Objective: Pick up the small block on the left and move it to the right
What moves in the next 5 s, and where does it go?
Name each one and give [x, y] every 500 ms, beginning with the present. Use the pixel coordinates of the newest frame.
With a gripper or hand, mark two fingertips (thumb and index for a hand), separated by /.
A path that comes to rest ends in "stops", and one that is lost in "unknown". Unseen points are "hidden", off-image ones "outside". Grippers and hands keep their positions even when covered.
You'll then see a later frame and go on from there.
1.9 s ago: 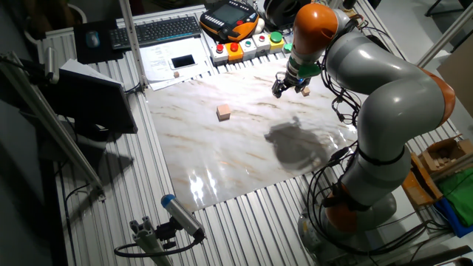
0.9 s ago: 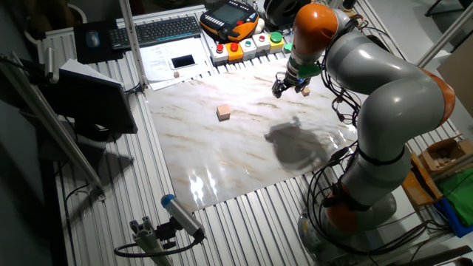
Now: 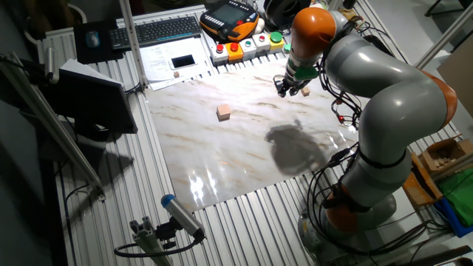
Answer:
gripper: [283, 95]/[289, 94] [289, 93]/[289, 93] [294, 92]/[295, 92] [294, 92]/[294, 92] [299, 90]/[299, 90] [301, 92]/[301, 92] [302, 92]/[302, 92] [302, 92]/[302, 92] [304, 91]/[304, 91] [305, 89]/[305, 89] [302, 89]/[307, 88]

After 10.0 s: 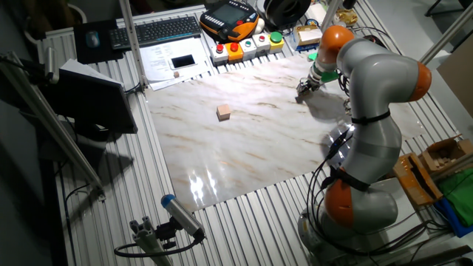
small wooden block: [305, 92] [306, 91] [306, 89] [300, 88] [293, 88] [288, 91] [283, 94] [280, 96] [280, 95] [275, 95] [266, 95]
gripper: [298, 93]/[310, 89] [301, 92]/[308, 90] [302, 91]/[307, 89] [296, 89]/[302, 88] [289, 89]/[295, 88] [283, 92]/[289, 91] [279, 96]/[285, 95] [279, 97]/[285, 96] [279, 97]/[285, 96] [274, 96]/[280, 95] [264, 95]/[270, 94]

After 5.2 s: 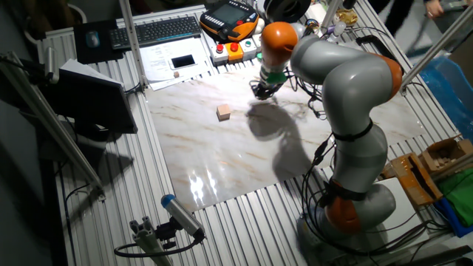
small wooden block: [262, 95] [253, 100] [249, 101] [247, 101] [244, 103] [239, 106] [238, 108] stops
gripper: [260, 96]/[266, 95] [251, 102]/[257, 101] [246, 103]/[252, 101] [246, 103]/[252, 101] [241, 104]/[247, 103] [236, 106]/[243, 105] [235, 107]/[241, 106] [233, 108]/[240, 107] [232, 109]/[240, 107] [237, 105]/[245, 104] [247, 102]/[249, 101]

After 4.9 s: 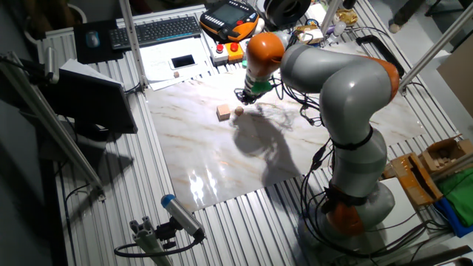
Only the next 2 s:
human hand: outside outside [171, 4]/[169, 9] [181, 12]/[180, 17] [186, 15]/[185, 22]
gripper: [245, 102]/[249, 101] [251, 101]/[251, 101] [254, 100]/[254, 100] stops

